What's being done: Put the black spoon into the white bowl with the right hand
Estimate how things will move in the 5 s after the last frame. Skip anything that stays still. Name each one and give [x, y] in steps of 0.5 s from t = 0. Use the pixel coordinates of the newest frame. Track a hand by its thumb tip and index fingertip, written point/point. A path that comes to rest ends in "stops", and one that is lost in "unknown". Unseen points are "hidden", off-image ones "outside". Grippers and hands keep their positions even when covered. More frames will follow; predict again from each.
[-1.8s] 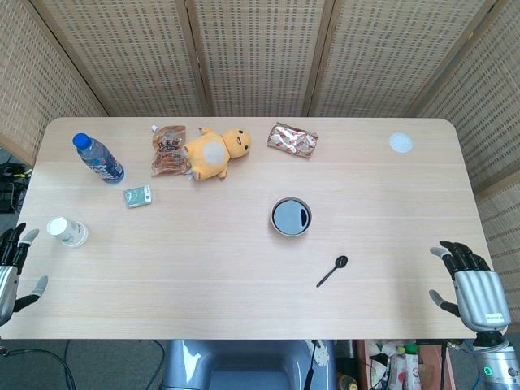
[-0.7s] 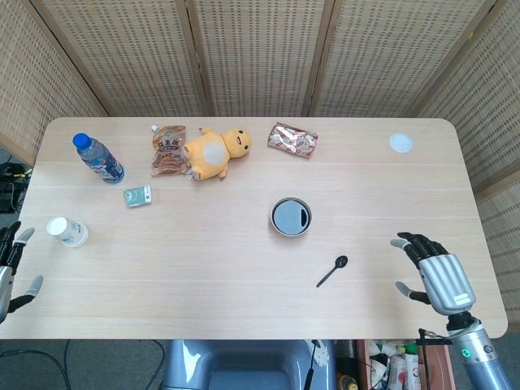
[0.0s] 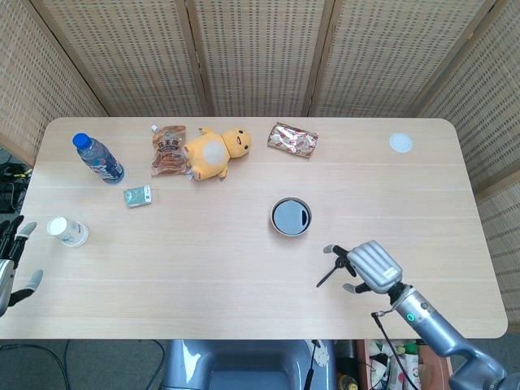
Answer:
black spoon: [333, 271] [333, 271] [333, 271] [333, 271] [333, 271] [333, 271] [332, 271] [329, 269] [328, 269] [326, 265] [317, 254]
right robot hand: [344, 286]/[324, 251] [336, 286]/[321, 263] [329, 285]/[319, 273] [327, 283]/[318, 274] [326, 283]/[319, 275] [325, 283]/[319, 275] [324, 282]/[319, 276] [322, 282]/[317, 277] [321, 281]/[317, 277] [318, 277]/[315, 273] [307, 265]/[304, 260]

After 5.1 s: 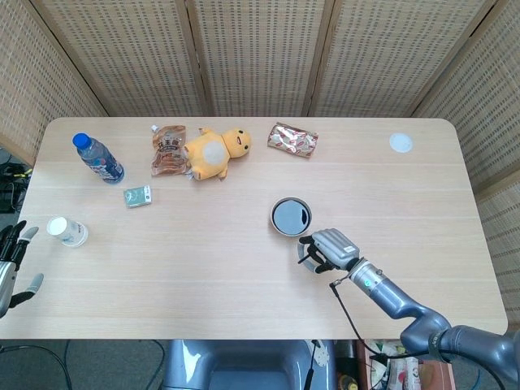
black spoon: [314, 252] [291, 238] [281, 225] [288, 218] [284, 216] [283, 222] [286, 214] [284, 223] [288, 214] [281, 220] [291, 219]
left robot hand: [41, 275]/[37, 227] [38, 276]/[33, 230] [34, 280]/[29, 233] [34, 281]/[29, 234] [32, 283]/[25, 236] [32, 283]/[27, 236] [32, 285]/[26, 239] [35, 284]/[29, 238] stops
right robot hand: [305, 262]/[301, 257] [279, 246]/[277, 239] [270, 232]/[267, 225] [276, 223]/[273, 216] [273, 220]/[270, 214] [271, 226]/[269, 220] [275, 218]/[273, 211] [274, 226]/[271, 220] [277, 216]/[275, 210] [270, 224]/[267, 218] [279, 221]/[277, 215]

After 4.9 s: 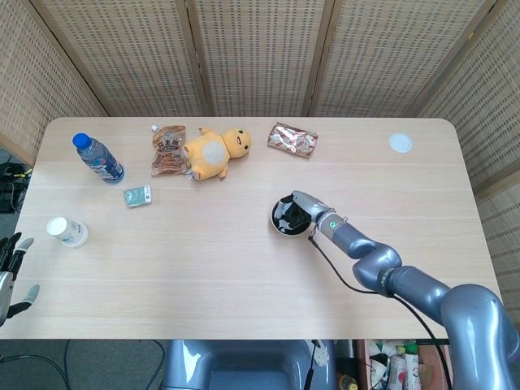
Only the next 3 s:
left robot hand: [37, 285]/[32, 239] [36, 288]/[30, 241] [36, 288]/[30, 241] [37, 285]/[32, 238] [44, 280]/[40, 233] [49, 277]/[46, 231] [50, 279]/[46, 233]
right robot hand: [280, 222]/[278, 215] [276, 220]/[274, 214] [276, 225]/[279, 213] [291, 208]/[293, 197] [334, 206]/[340, 193] [380, 231]/[382, 207] [408, 260]/[410, 227]

